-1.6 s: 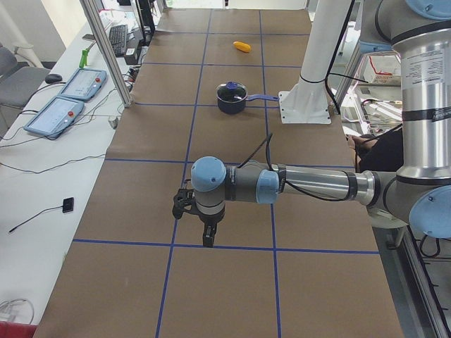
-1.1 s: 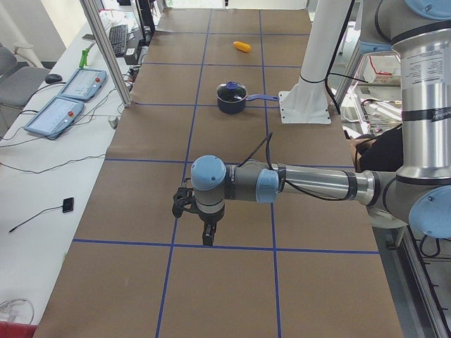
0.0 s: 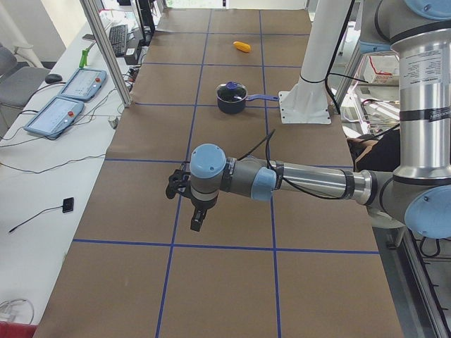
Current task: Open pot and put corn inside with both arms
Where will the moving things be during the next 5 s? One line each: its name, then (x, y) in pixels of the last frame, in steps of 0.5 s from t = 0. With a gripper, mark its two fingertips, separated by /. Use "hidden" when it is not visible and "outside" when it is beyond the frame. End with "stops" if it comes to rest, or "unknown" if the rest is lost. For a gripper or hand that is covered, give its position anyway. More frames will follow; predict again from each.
robot's left gripper: (199, 227)/(207, 203) (190, 211)/(202, 189) (184, 183)/(197, 164) (198, 155)/(204, 138) (213, 122)/(215, 107) (224, 91)/(225, 80) (226, 84)/(228, 74) (232, 87)/(236, 78) (233, 91)/(238, 82) stops
robot's right gripper: (227, 8)/(227, 4) (226, 7)/(224, 3) (220, 6)/(219, 2) (219, 13)/(218, 8) (219, 21)/(220, 16) (220, 25)/(221, 19) stops

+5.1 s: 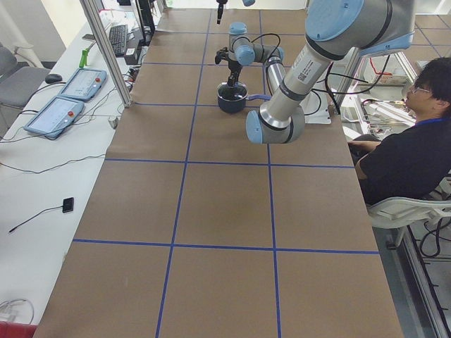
glass pot lid with blue knob: (232, 90) (232, 90) (232, 90) (229, 88) (227, 86) (222, 111) (216, 137) (211, 162) (208, 170) (206, 175) (206, 178)
robot's left gripper: (232, 91)/(236, 83) (231, 90)/(235, 83) (231, 90)/(235, 83) (232, 85)/(236, 78) (227, 86)/(232, 78) (216, 108)/(223, 102) (209, 138)/(217, 132) (207, 162)/(216, 155) (206, 170)/(215, 162) (202, 177)/(211, 169) (200, 178)/(211, 169)
robot's right gripper: (221, 26)/(221, 20) (221, 26)/(221, 20) (221, 26)/(221, 20) (221, 26)/(221, 20) (221, 27)/(221, 21) (221, 32)/(222, 26) (223, 41)/(224, 35) stops

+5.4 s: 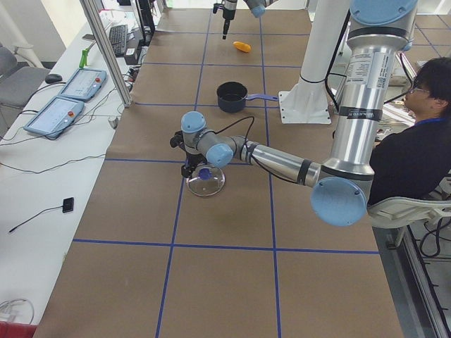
yellow corn cob: (242, 46) (242, 46) (242, 46) (242, 46) (242, 46) (242, 46) (241, 47) (241, 47) (237, 49) (230, 52) (224, 55)
robot's left gripper: (190, 177)/(204, 164) (173, 186)/(188, 169) (165, 196)/(182, 178) (164, 196)/(181, 179) (165, 196)/(182, 179) (166, 197)/(183, 180) (166, 198)/(183, 180) (166, 197)/(183, 180) (167, 199)/(183, 182) (173, 233)/(185, 210) (185, 250)/(194, 226)
robot's right gripper: (226, 41)/(228, 35) (234, 37)/(236, 30) (239, 46)/(242, 39) (241, 51)/(244, 44) (243, 52)/(245, 45) (242, 51)/(245, 45) (243, 50)/(246, 43) (243, 51)/(245, 45) (242, 52)/(244, 49) (237, 52)/(238, 49) (226, 60)/(228, 57)

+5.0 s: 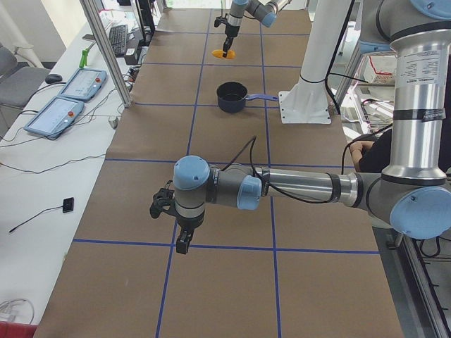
yellow corn cob: (223, 54) (227, 68) (231, 82) (234, 96) stops
robot's left gripper: (185, 250)/(194, 226) (186, 251)/(196, 226) (186, 251)/(196, 226) (186, 251)/(196, 226) (188, 252)/(197, 228) (200, 248)/(208, 223) (205, 253)/(213, 228) (208, 248)/(214, 223) (206, 245)/(213, 220) stops
robot's right gripper: (226, 59)/(228, 57) (234, 75)/(235, 72) (236, 86)/(237, 82) (236, 88)/(238, 83) (225, 79)/(229, 72) (202, 45)/(205, 38) (204, 25)/(204, 18) (221, 13)/(220, 5) (235, 7)/outside stops

